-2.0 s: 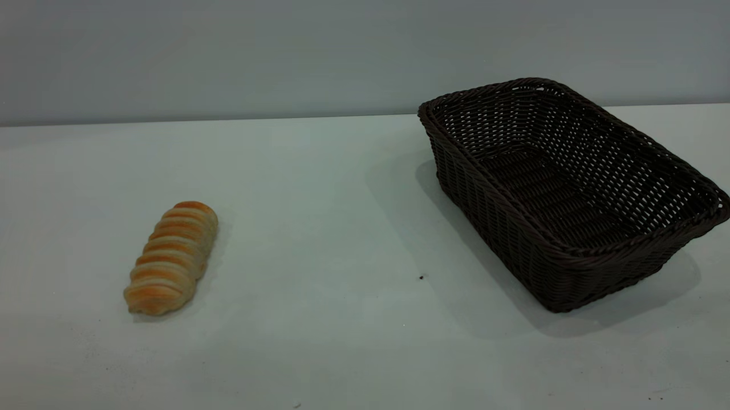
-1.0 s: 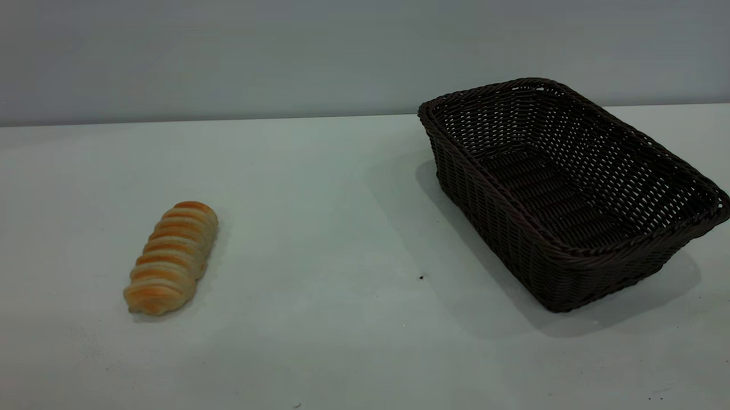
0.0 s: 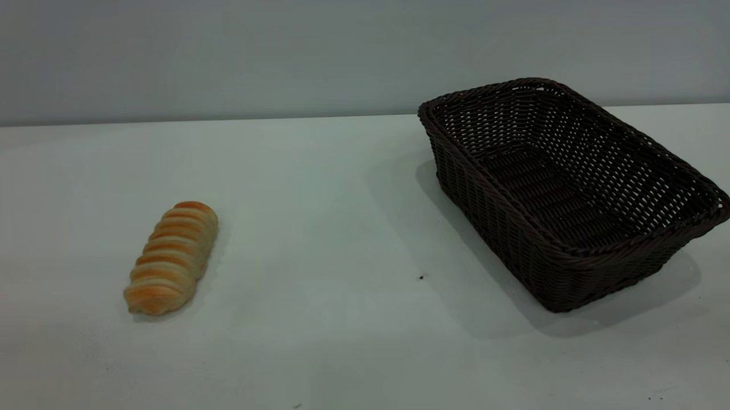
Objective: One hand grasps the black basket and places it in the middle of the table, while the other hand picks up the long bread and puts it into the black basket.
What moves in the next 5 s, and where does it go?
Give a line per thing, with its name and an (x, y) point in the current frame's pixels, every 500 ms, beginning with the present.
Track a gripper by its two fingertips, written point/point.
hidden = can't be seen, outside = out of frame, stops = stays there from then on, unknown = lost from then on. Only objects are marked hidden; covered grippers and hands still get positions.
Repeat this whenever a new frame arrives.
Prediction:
black wicker basket: (569, 194) (569, 194) (569, 194) (543, 197) (482, 205) (422, 214) (385, 218) stops
robot's left gripper: outside outside outside outside outside outside outside outside (46, 230)/(100, 230) (131, 235)/(177, 237) (165, 255)/(190, 257)
robot's right gripper: outside outside (635, 218)/(696, 260) (608, 238)/(654, 281) (630, 259)/(636, 266) (572, 196)/(580, 198) (501, 199)/(508, 201) (495, 181)/(533, 185) (593, 2)/outside outside outside

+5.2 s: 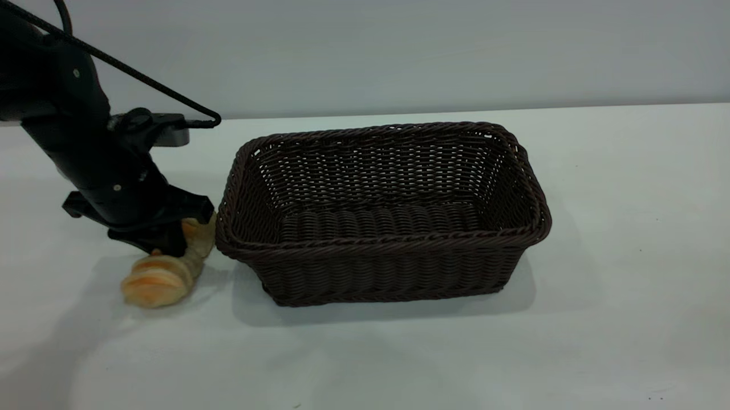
long ridged bread: (172, 255) (231, 243) (289, 231) (348, 219) stops
robot's left gripper: (170, 254)/(177, 255) (124, 77)/(131, 80) (337, 143)/(342, 147) (346, 183)/(375, 206) outside/(267, 34) outside outside outside outside outside outside

